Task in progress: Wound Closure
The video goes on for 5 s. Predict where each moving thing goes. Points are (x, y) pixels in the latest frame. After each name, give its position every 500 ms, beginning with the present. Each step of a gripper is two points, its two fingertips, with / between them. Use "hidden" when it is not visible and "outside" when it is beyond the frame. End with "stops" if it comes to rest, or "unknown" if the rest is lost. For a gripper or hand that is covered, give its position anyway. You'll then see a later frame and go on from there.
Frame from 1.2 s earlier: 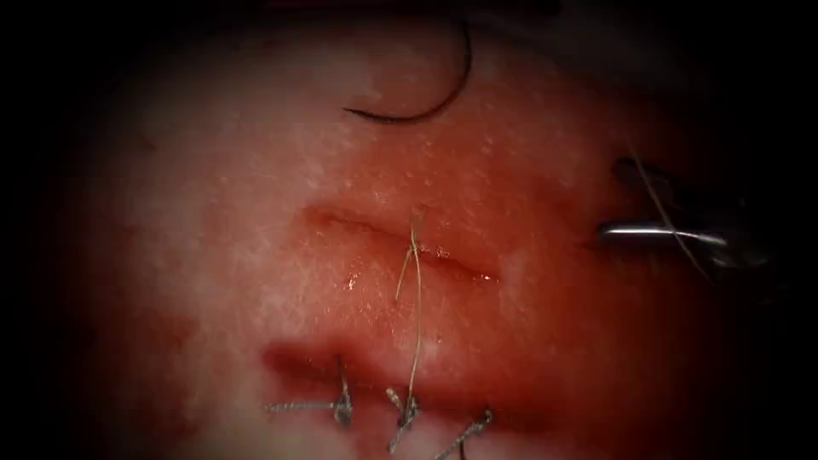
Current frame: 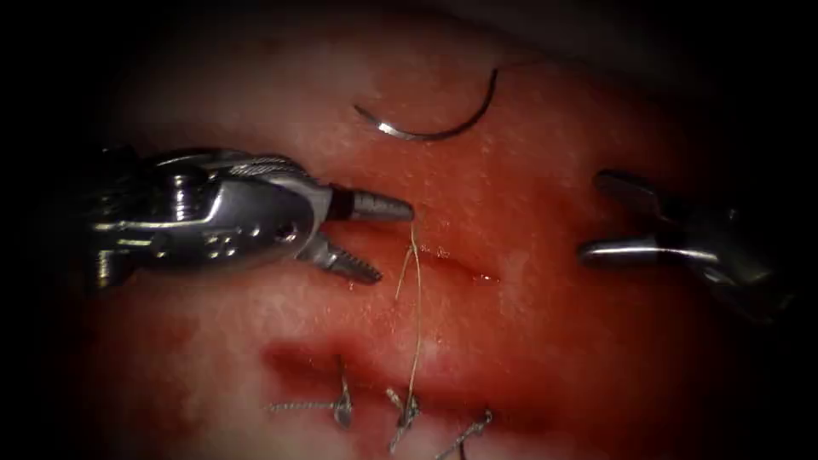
thin beige suture tail: (418, 342) (418, 342) (418, 342) (431, 345) (440, 345) (419, 303) (398, 260) (391, 240) (388, 238) (362, 221) (301, 184)
left gripper: (414, 213)/(381, 277) (435, 275)/(400, 327) (456, 336)/(419, 377) (473, 354)/(435, 392) (469, 383)/(465, 390) (434, 311)/(431, 319) (398, 238)/(397, 249) (388, 210)/(388, 222) (387, 212)/(386, 225) (362, 195)/(361, 209) (299, 160)/(298, 173)
right gripper: (596, 178)/(579, 254) (587, 185)/(570, 261) (579, 193)/(561, 267) (576, 194)/(557, 270) (571, 195)/(552, 271) (530, 209)/(513, 287) (489, 222)/(473, 303) (413, 231)/(395, 312) (382, 227)/(352, 298) (400, 219)/(358, 286) (446, 197)/(413, 272)

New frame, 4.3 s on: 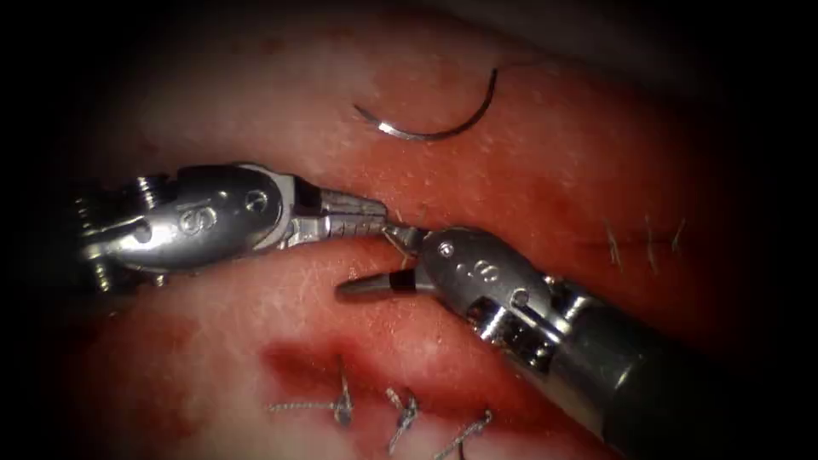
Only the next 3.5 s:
thin beige suture tail: (386, 235) (326, 199) (265, 163) (204, 126) (177, 157) (180, 130) (183, 121) (183, 121)
left gripper: (387, 210)/(386, 224) (324, 174)/(323, 187) (261, 139)/(261, 151) (198, 103)/(198, 115) (169, 116)/(170, 159) outside (267, 134)/(268, 217) (287, 149)/(288, 228)
right gripper: (381, 227)/(336, 291) (428, 206)/(391, 277) (475, 184)/(446, 263) (521, 162)/(501, 249) (544, 156)/(524, 240) (563, 138)/(544, 225) (567, 172)/(553, 267) (570, 174)/(558, 270)

